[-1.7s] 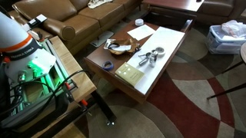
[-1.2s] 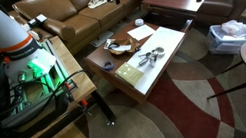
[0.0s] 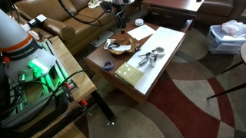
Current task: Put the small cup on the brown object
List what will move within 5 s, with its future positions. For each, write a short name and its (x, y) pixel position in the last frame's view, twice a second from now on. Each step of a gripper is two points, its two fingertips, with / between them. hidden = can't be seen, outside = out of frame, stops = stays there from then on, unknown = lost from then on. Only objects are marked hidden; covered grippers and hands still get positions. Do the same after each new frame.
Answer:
gripper: (123, 33)/(119, 29) (126, 49)/(125, 44) (126, 47)/(127, 42) (134, 50)/(137, 44) (141, 57)/(146, 50) (140, 57)/(145, 53) (141, 56)/(145, 54) (141, 57)/(145, 54) (140, 57)/(146, 52) stops

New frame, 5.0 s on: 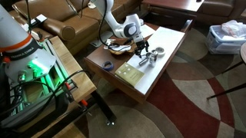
small metal cup: (143, 62) (143, 62) (143, 62) (143, 62) (143, 62) (143, 62) (144, 62) (144, 62) (138, 57) (133, 53) (127, 50)
gripper: (141, 58)/(147, 52) (139, 58)/(142, 52) (134, 63)/(135, 58) (132, 64)/(132, 59) (139, 63)/(138, 57) (141, 64)/(139, 59) (141, 65)/(140, 62) (141, 64)/(140, 62) (137, 60)/(135, 58) (128, 46)/(126, 44) (123, 44)/(121, 42)

